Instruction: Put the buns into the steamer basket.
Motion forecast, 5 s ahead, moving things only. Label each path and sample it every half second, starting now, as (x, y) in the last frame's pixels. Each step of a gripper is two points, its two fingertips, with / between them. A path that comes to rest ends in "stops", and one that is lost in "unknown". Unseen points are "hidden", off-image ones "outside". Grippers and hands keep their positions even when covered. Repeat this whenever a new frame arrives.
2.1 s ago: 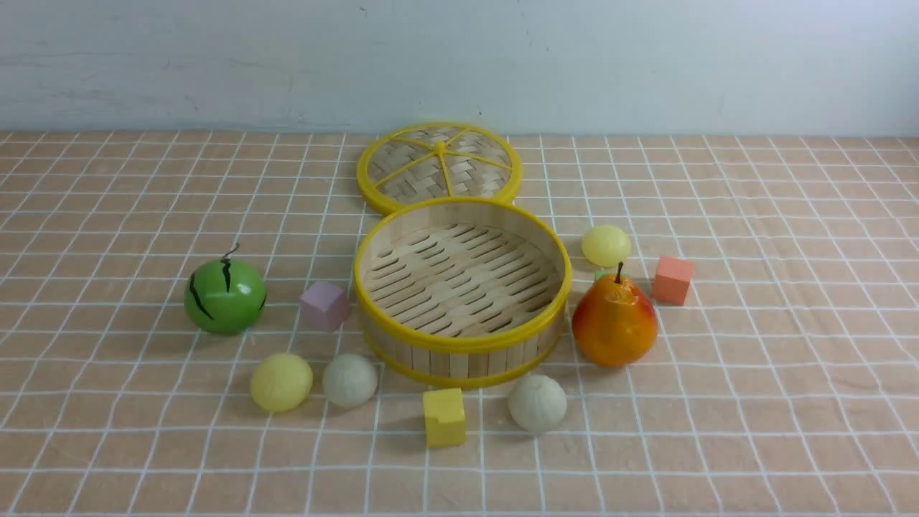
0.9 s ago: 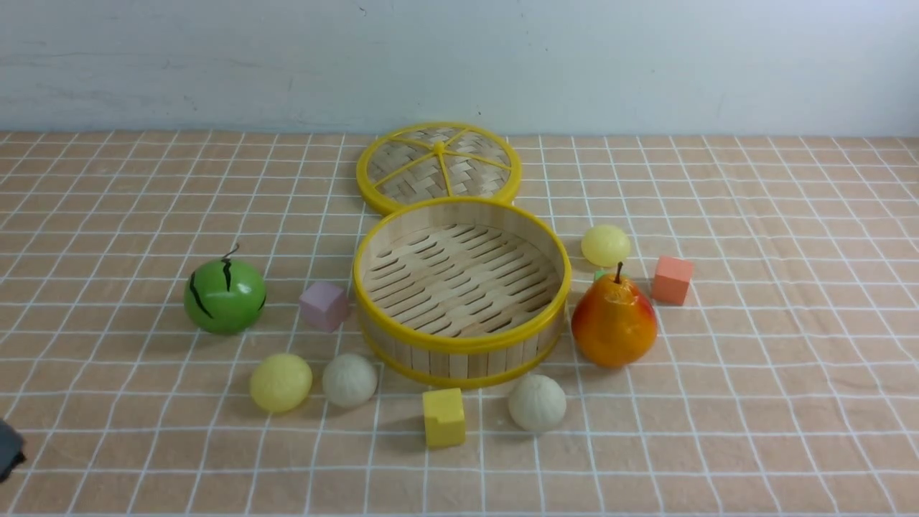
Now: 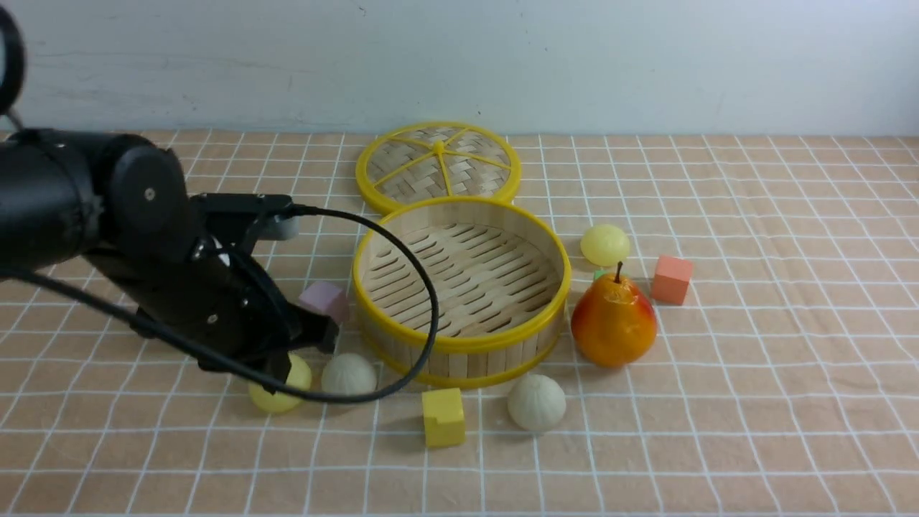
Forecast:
yellow bun: (281, 382) (281, 382) (281, 383) (418, 243) (418, 297) stops
white bun: (349, 381) (349, 381) (349, 381) (349, 381) (349, 381) (349, 381) (349, 381) (349, 381) (354, 358) (379, 279) (408, 249)
robot's left gripper: (282, 377)/(282, 377) (263, 353)/(296, 356) (279, 369)/(288, 370) (415, 226)/(415, 226) (410, 256)/(450, 268) (328, 366)/(350, 372) (330, 341)/(359, 351) (334, 356)/(364, 365) (346, 375)/(356, 377) (397, 210)/(398, 210) (387, 224)/(422, 236)

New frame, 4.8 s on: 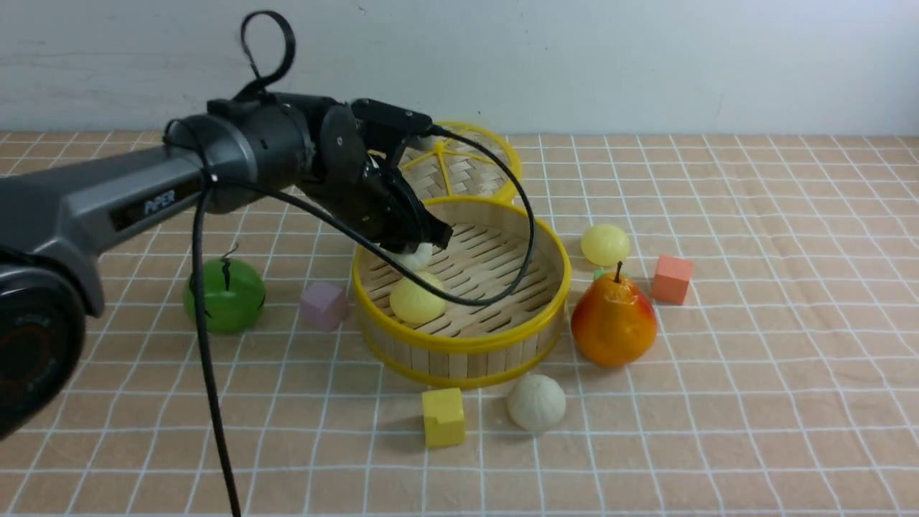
white bun: (537, 402) (537, 402) (537, 402) (537, 402) (537, 402) (537, 402) (537, 402) (537, 402) (537, 402) (537, 402) (540, 378)
robot's left gripper: (405, 236)/(421, 242) (349, 165)/(389, 172) (259, 256)/(259, 256) (138, 491)/(138, 491) outside stops
robot's right gripper: outside outside outside outside outside outside outside (854, 422)/(856, 422) (592, 382)/(601, 378) (518, 374)/(556, 361) (528, 390)/(543, 385)

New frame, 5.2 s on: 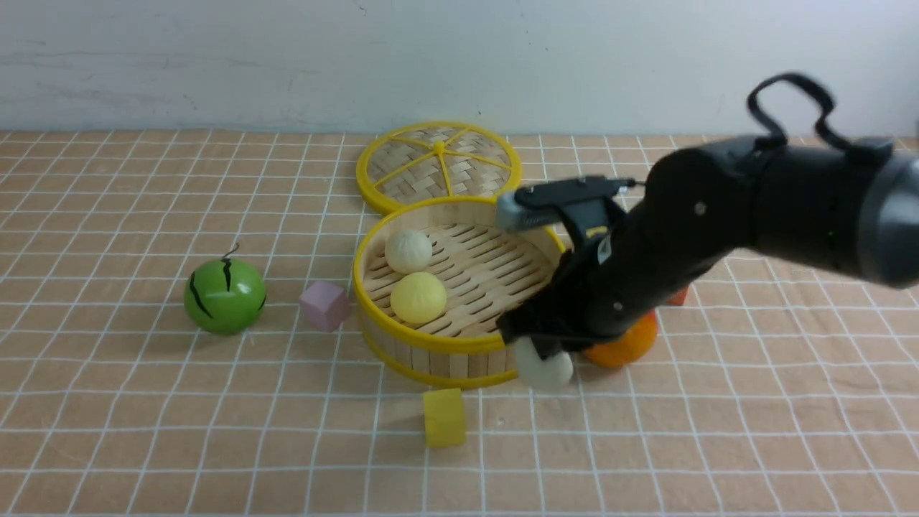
white bun: (543, 362) (501, 298) (495, 311) stops
yellow bun: hidden hidden hidden (606, 246) (606, 246) (606, 246) (572, 193) (516, 209) (477, 273) stops
robot's right gripper: (538, 344)/(542, 343) (484, 283)/(494, 279) (532, 203)/(582, 189) (609, 213)/(647, 208) (590, 224)/(624, 218) (608, 234)/(616, 233) (614, 140)/(616, 140) (466, 217)/(470, 216) (468, 250)/(504, 239) (616, 208)/(635, 202) (824, 218)/(824, 218)

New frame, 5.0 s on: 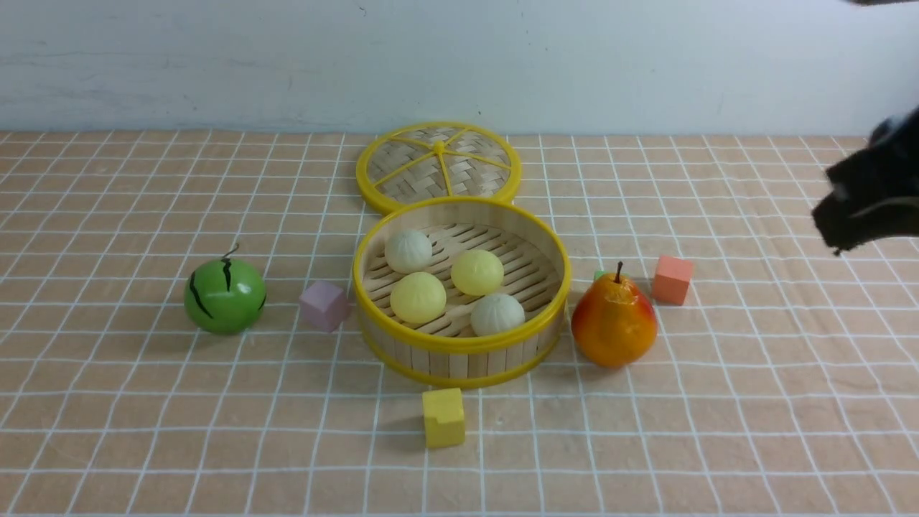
robot's right gripper: (824, 218)/(824, 218) outside outside outside outside outside outside stops

